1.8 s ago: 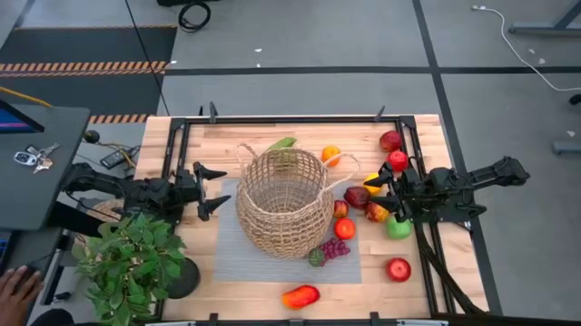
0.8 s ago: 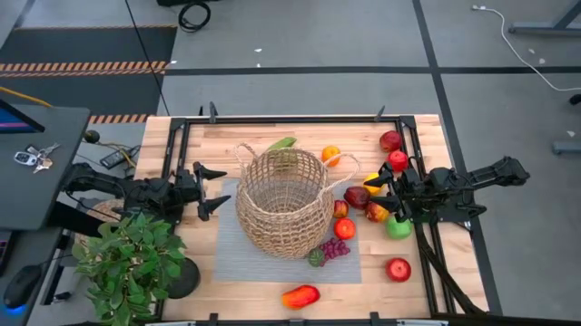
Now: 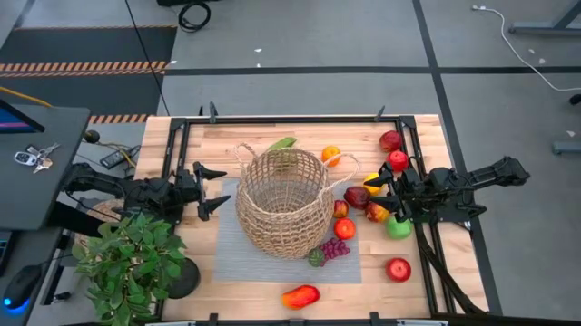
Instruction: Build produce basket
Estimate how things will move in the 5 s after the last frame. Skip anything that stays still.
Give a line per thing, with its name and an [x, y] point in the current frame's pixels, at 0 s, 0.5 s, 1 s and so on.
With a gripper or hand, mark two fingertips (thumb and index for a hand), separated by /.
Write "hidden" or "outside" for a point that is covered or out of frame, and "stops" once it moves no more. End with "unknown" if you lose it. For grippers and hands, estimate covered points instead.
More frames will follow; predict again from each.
robot's left gripper: [227, 174]/[230, 196] [227, 174]/[230, 196] [227, 174]/[230, 196] [227, 174]/[230, 196] [227, 174]/[228, 191] [222, 160]/[229, 179] [222, 147]/[235, 159] [230, 142]/[243, 153] [228, 141]/[242, 152] [217, 125]/[234, 135] [229, 120]/[245, 132]

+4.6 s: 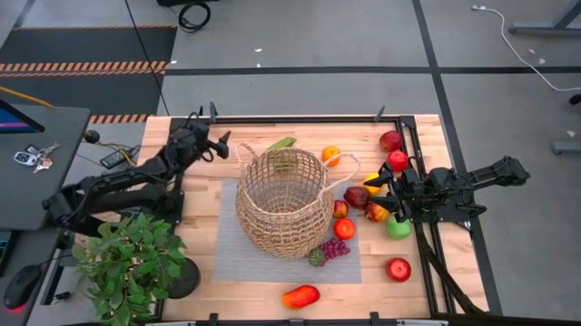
green cucumber: [279, 148] [279, 148] [279, 148] [279, 148] [280, 148] [281, 148] [277, 144] [273, 118] [277, 108] [291, 127] [290, 135]
robot's left gripper: [212, 121]/[230, 131] [237, 120]/[251, 132] [265, 127]/[274, 140] [276, 144]/[281, 160] [269, 142]/[277, 157] [270, 144]/[276, 156] [271, 147]/[274, 153] [268, 122]/[271, 130] [270, 93]/[273, 103] [287, 117]/[286, 124] [288, 120]/[291, 130]

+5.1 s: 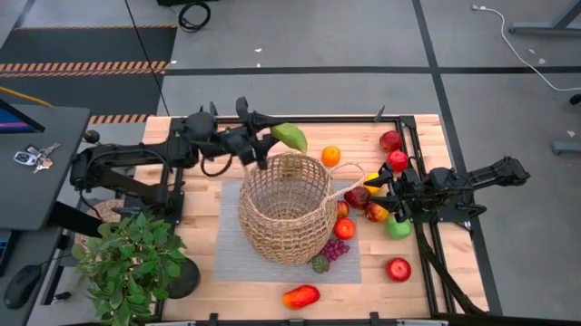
green cucumber: [289, 136] [285, 118] [293, 135] [300, 149] [291, 148] [287, 154] [290, 164] [291, 167] [292, 171] [294, 175] [295, 180]
robot's left gripper: [287, 120]/[290, 131] [285, 118]/[287, 128] [290, 140]/[293, 149] [291, 150]/[295, 159] [279, 138]/[279, 150] [286, 149]/[283, 159] [290, 163]/[285, 171] [291, 166]/[284, 171] [291, 172]/[285, 179] [294, 168]/[292, 179] [296, 170]/[294, 181]

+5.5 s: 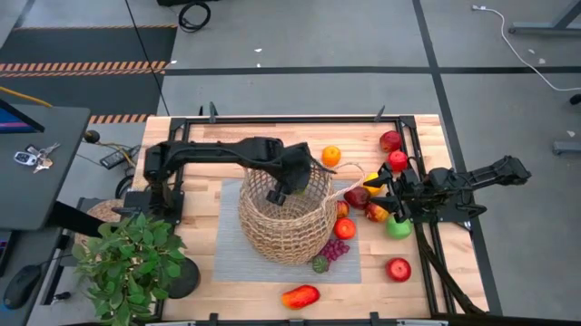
green cucumber: [297, 184] hidden [304, 205] [305, 206] [305, 206] [306, 209] [308, 215] stops
green pear: hidden hidden hidden [290, 166] [290, 166] [290, 166] [293, 165] [295, 163] [293, 161] [294, 158] [298, 138]
woven basket: [289, 207] [289, 207] [289, 207] [289, 207] [289, 207] [289, 210] [291, 216] stops
purple grapes: [330, 254] [330, 254] [330, 254] [330, 254] [330, 254] [331, 256] [336, 262] stops
human hand: outside outside outside outside [260, 323]/[261, 302] [268, 324]/[272, 313] outside outside outside outside outside
robot's left gripper: [299, 180]/[295, 189] [299, 188]/[293, 198] [296, 172]/[292, 192] [285, 115]/[292, 124] [274, 126]/[275, 134] [285, 144]/[278, 158] [294, 148]/[287, 163] [296, 149]/[293, 164] [293, 152]/[291, 166] [292, 154]/[290, 165] [290, 141]/[288, 152]

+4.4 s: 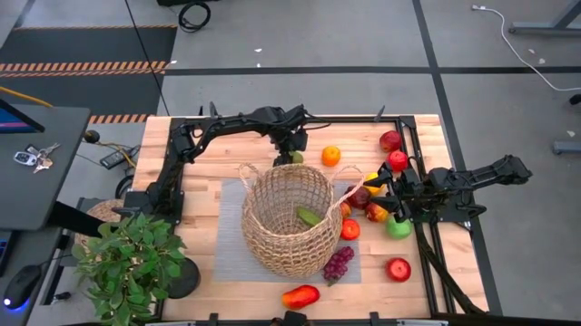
green pear: [293, 162] [297, 142] [301, 122] [310, 118] [312, 138] [310, 166] [309, 176] [307, 178] [305, 179] [309, 179] [310, 188]
robot's left gripper: [293, 154]/[290, 165] [290, 144]/[288, 156] [298, 115]/[297, 129] [308, 95]/[308, 114] [305, 123]/[308, 140] [298, 155]/[307, 168] [308, 168]/[313, 183] [326, 175]/[323, 191] [307, 168]/[308, 186] [306, 169]/[304, 186] [314, 197]/[300, 201]

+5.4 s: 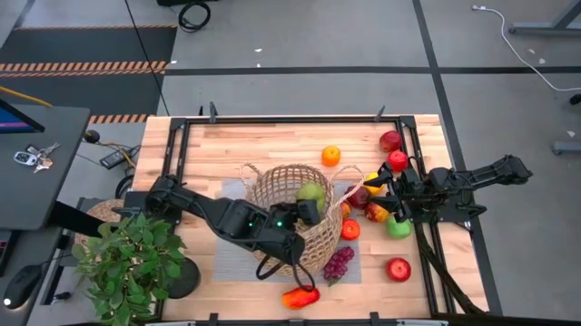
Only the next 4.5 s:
green pear: [310, 197] [310, 182] hidden hidden hidden hidden [285, 210] stops
robot's left gripper: [313, 199]/[300, 203] [313, 182]/[302, 191] [313, 182]/[302, 193] [307, 196]/[295, 205] [299, 203]/[289, 214] [296, 199]/[289, 215] [293, 187]/[288, 208] [283, 160]/[287, 181] [273, 143]/[279, 160] [254, 155]/[258, 168]

